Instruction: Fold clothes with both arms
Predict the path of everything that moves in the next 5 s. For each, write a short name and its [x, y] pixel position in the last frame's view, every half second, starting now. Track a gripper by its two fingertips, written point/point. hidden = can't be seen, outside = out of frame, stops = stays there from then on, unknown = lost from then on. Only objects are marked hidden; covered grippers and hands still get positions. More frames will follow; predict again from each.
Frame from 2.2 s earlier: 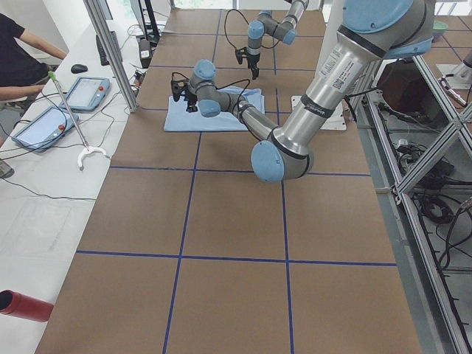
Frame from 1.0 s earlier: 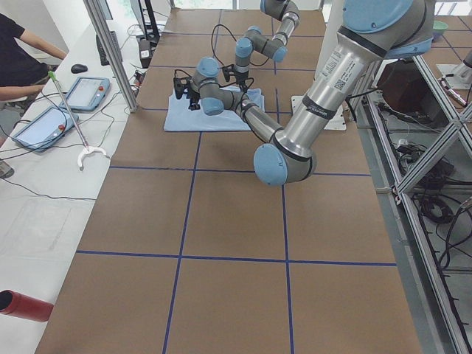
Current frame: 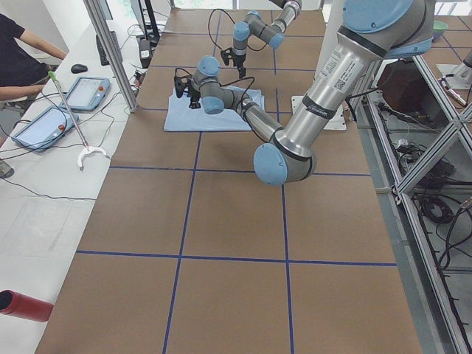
robot's right gripper: [241, 78]/[235, 67] [233, 89]/[228, 78] [219, 93]/[214, 82] [212, 83]/[207, 72] [227, 87]/[228, 77] [245, 94]/[252, 87] [248, 96]/[257, 91] [249, 95]/[258, 91] [252, 97]/[261, 92] [253, 95]/[256, 94] [255, 94]/[255, 93]

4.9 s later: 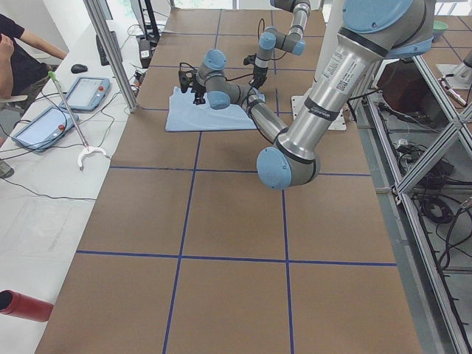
robot's left gripper: [195, 103]/[193, 93] [203, 104]/[201, 93] [241, 118]/[236, 109] [260, 126]/[255, 118] [268, 129]/[263, 122] [268, 129]/[266, 127] [269, 121]/[269, 121] [275, 102]/[275, 102] [256, 89]/[255, 89] [228, 93]/[227, 92] [208, 103]/[208, 103]
robot's right gripper: [255, 94]/[255, 94] [258, 91]/[258, 91] [260, 90]/[261, 90] [261, 90]/[261, 90] [261, 90]/[261, 90] [261, 90]/[261, 89] [261, 89]/[262, 88] [266, 77]/[267, 77] [248, 69]/[249, 69] [229, 70]/[230, 70] [212, 79]/[213, 79]

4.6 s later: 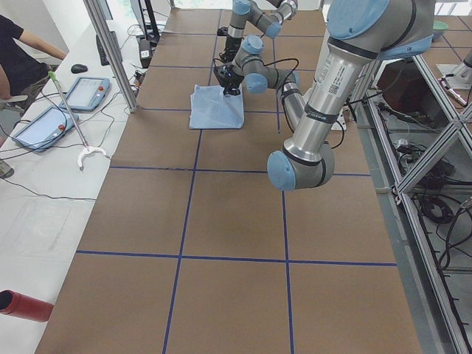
robot's left gripper: [224, 94]/[224, 94] [203, 107]/[203, 106] [178, 123]/[176, 113] [187, 113]/[184, 101] [190, 111]/[187, 99] [190, 111]/[188, 100] [191, 111]/[188, 100] [199, 109]/[196, 100] [206, 105]/[206, 105] [207, 104]/[207, 104] [211, 105]/[211, 105]
robot's right gripper: [226, 72]/[227, 71] [207, 82]/[208, 82] [183, 83]/[190, 81] [191, 84]/[199, 81] [207, 98]/[208, 97] [204, 99]/[204, 99] [183, 84]/[183, 84] [179, 75]/[179, 75] [183, 68]/[183, 68] stops

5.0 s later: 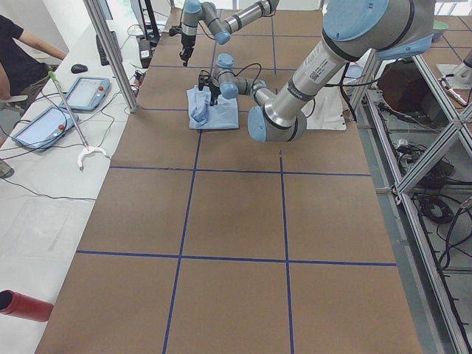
robot's left gripper: [211, 105]/[211, 105] [193, 107]/[193, 107] [169, 106]/[169, 106] [179, 98]/[179, 97] [185, 117]/[185, 117] [175, 162]/[175, 162] [174, 205]/[178, 196] [183, 224]/[191, 200] [198, 237]/[206, 212] stops
robot's right gripper: [186, 66]/[186, 66] [191, 61]/[191, 61] [200, 55]/[200, 55] [199, 49]/[199, 49] [201, 32]/[201, 32] [208, 12]/[208, 12] [224, 7]/[223, 5] [229, 8]/[229, 2] stops

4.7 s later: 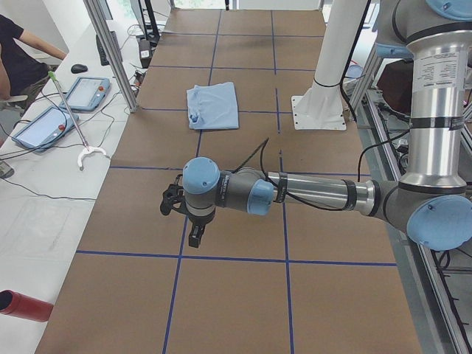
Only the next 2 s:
robot's left gripper: [197, 241]/[206, 216] [202, 238]/[211, 213] [199, 225]/[210, 200] [200, 220]/[210, 196] [198, 226]/[208, 202]

